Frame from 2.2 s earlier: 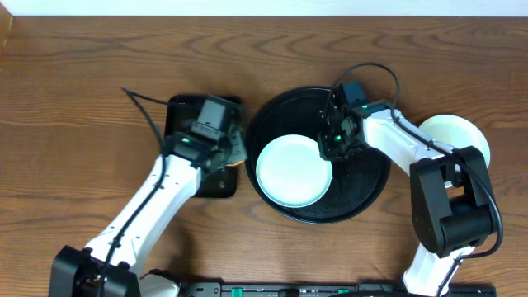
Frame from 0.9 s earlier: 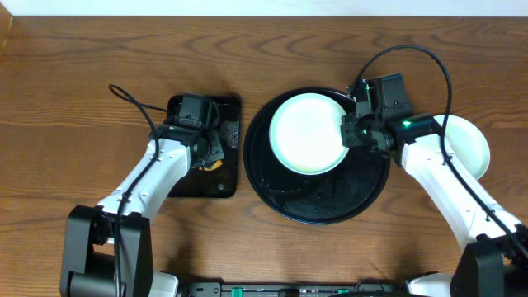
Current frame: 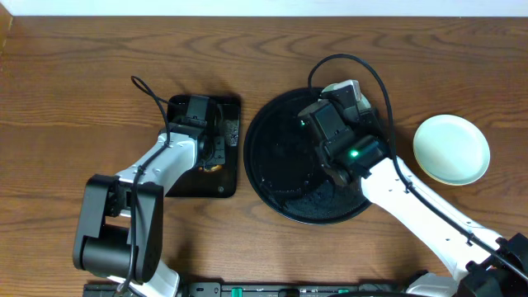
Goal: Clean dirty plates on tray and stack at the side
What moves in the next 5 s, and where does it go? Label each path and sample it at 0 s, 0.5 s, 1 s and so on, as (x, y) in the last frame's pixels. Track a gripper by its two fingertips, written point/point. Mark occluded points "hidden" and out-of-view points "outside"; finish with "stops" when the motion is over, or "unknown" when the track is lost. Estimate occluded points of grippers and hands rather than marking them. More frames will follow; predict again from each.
pale green plate: (344, 118) (346, 116) (348, 116) (367, 111) (429, 117) (459, 137) (451, 148) stops
robot's left gripper: (208, 156)/(209, 156) (207, 143)/(208, 143) (208, 153)/(210, 153) (197, 143)/(217, 143) (194, 148)/(216, 148) (190, 150)/(213, 150) (186, 149)/(212, 148) (165, 190)/(196, 183) (165, 194)/(201, 189) (159, 194)/(197, 189) (159, 194)/(197, 189)
robot's right gripper: (374, 112)/(374, 112) (376, 111)/(376, 111) (376, 111)/(376, 111) (400, 110)/(400, 110) (485, 132)/(485, 132) (500, 155)/(501, 156) (449, 129)/(473, 144) (378, 158)/(417, 162) (374, 171)/(417, 166) (383, 181)/(429, 176) (386, 187)/(433, 182)

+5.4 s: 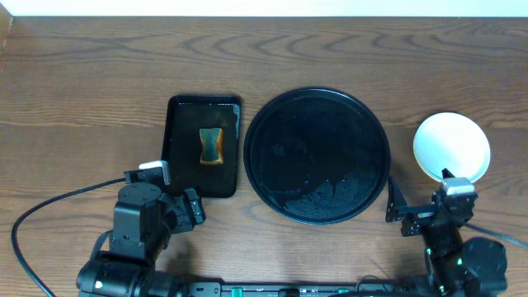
robot's left gripper: (159, 194)/(197, 189) (159, 195)/(197, 189) (159, 195)/(197, 189) (159, 195)/(197, 189) (154, 198)/(195, 191) (147, 185)/(187, 179) (151, 164)/(187, 164) (154, 169)/(196, 170) stops
robot's right gripper: (391, 177)/(441, 171) (386, 164)/(434, 158) (377, 172)/(422, 166) stops

